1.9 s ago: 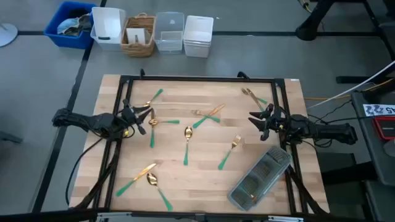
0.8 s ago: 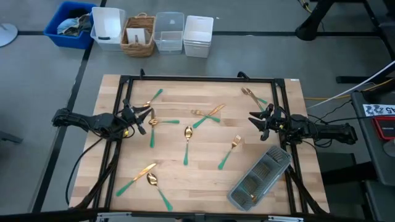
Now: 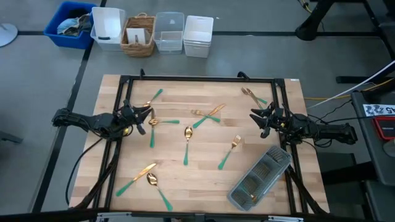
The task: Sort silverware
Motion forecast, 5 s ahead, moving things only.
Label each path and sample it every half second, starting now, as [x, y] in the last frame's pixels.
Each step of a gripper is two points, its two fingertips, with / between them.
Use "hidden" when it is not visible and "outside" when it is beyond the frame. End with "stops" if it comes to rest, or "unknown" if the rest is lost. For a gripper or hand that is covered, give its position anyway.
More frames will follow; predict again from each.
gold spoon with green handle: [164, 122] [164, 122] [164, 122] [164, 122] [164, 122] [164, 122] [164, 122] hidden hidden [201, 117] [215, 137]
robot's left gripper: [151, 107]/[152, 109] [155, 114]/[156, 116] [161, 119]/[162, 121] [162, 116]/[162, 118] [159, 115]/[159, 117] [158, 117]/[159, 122] [157, 120]/[158, 125] [160, 121]/[160, 121] [169, 115]/[169, 115] [195, 116]/[195, 116] [214, 133]/[214, 133]
robot's right gripper: [250, 114]/[252, 110] [251, 113]/[253, 109] [253, 112]/[254, 107] [258, 106]/[260, 101] stops

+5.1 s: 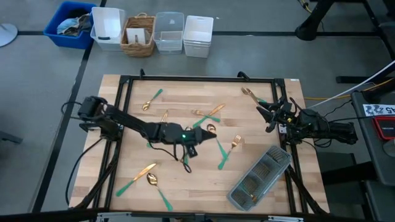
gold spoon with green handle: [218, 142] [226, 152] [231, 167] [236, 181] [238, 184] [241, 181] [239, 180] [236, 182] [234, 185] [233, 188] [233, 192]
robot's left gripper: [217, 136]/[217, 136] [227, 149]/[227, 149] [233, 168]/[233, 168] [238, 179]/[238, 179] [239, 181]/[239, 181] [242, 179]/[242, 179] [242, 174]/[242, 174] [239, 179]/[239, 179] [236, 184]/[236, 184] [236, 185]/[236, 183] [242, 178]/[242, 176]

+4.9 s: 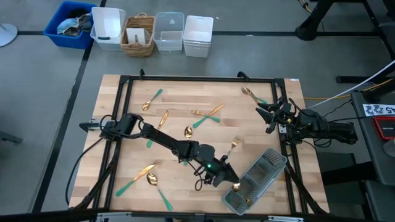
gold fork with green handle: [206, 116] [206, 116] [206, 116] [206, 116] [206, 116] [205, 115] [207, 114] [219, 115] [232, 124] [237, 150] [240, 162]
robot's left gripper: [239, 182]/[239, 179] [249, 144]/[249, 145] [224, 103]/[224, 107] [201, 102]/[201, 105] [199, 107]/[197, 113] [200, 108]/[199, 114] [199, 110]/[199, 110] [201, 101]/[201, 101] [228, 112]/[228, 112] [239, 145]/[239, 145] [244, 154]/[244, 154]
robot's right gripper: [256, 109]/[258, 104] [256, 111]/[257, 106] [253, 110]/[255, 106] [245, 108]/[248, 104] [238, 110]/[240, 106] [238, 111]/[240, 106] [238, 111]/[240, 106] [241, 110]/[243, 105] [246, 110]/[248, 105] stops

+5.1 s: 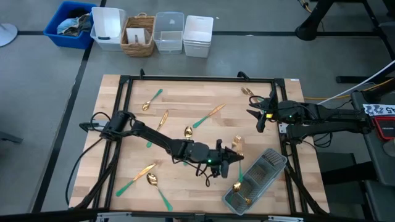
gold fork with green handle: [240, 163] [240, 170] [240, 175] [241, 179] [241, 184] stops
robot's left gripper: [244, 157]/[244, 157] [244, 165]/[244, 165] [246, 170]/[246, 170] [243, 174]/[243, 174] [244, 176]/[244, 173] [245, 128]/[245, 129] [202, 112]/[202, 113] [178, 118]/[179, 119] [185, 134]/[187, 137] [186, 138]/[189, 141] [185, 140]/[189, 143]
robot's right gripper: [247, 110]/[250, 105] [247, 110]/[250, 105] [247, 110]/[249, 105] [247, 110]/[249, 105] [247, 110]/[249, 105] [246, 107]/[249, 103] [245, 96]/[248, 94] [237, 96]/[240, 94] stops

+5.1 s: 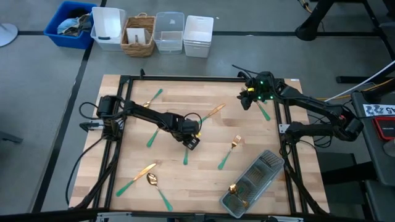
gold spoon with green handle: [187, 146] [181, 143] [187, 139] [210, 140] [222, 158] [226, 183] [228, 194] [231, 195] [235, 194] stops
robot's left gripper: [185, 140]/[188, 142] [183, 140]/[184, 141] [190, 137]/[190, 137] [219, 134]/[219, 134] [227, 159]/[227, 159] [228, 185]/[228, 185] [231, 196]/[231, 196] [231, 192]/[230, 195] [228, 183]/[226, 190] [214, 142]/[213, 148] [205, 121]/[204, 126]
robot's right gripper: [237, 97]/[240, 94] [237, 97]/[240, 94] [237, 97]/[240, 94] [237, 97]/[240, 94] [239, 95]/[242, 92] [241, 94]/[245, 91] [242, 96]/[245, 92] [243, 98]/[247, 94] [249, 87]/[252, 85] [251, 94]/[254, 91] [250, 94]/[253, 91]

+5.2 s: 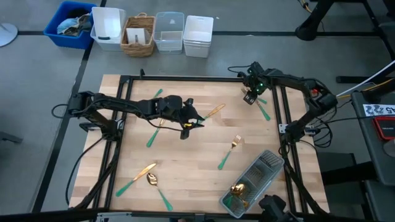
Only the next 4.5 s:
gold fork with green handle: [254, 96] [254, 96] [254, 97] [253, 98] [252, 99] [252, 100] [252, 104] [252, 109] [247, 138] [243, 167]
robot's right gripper: [249, 97]/[252, 93] [249, 97]/[252, 94] [250, 96]/[250, 96] [249, 97]/[249, 97] [248, 98]/[248, 98] [250, 96]/[250, 96] [252, 99]/[252, 99] [249, 106]/[249, 106] [239, 132]/[239, 132] [242, 163]/[242, 163]

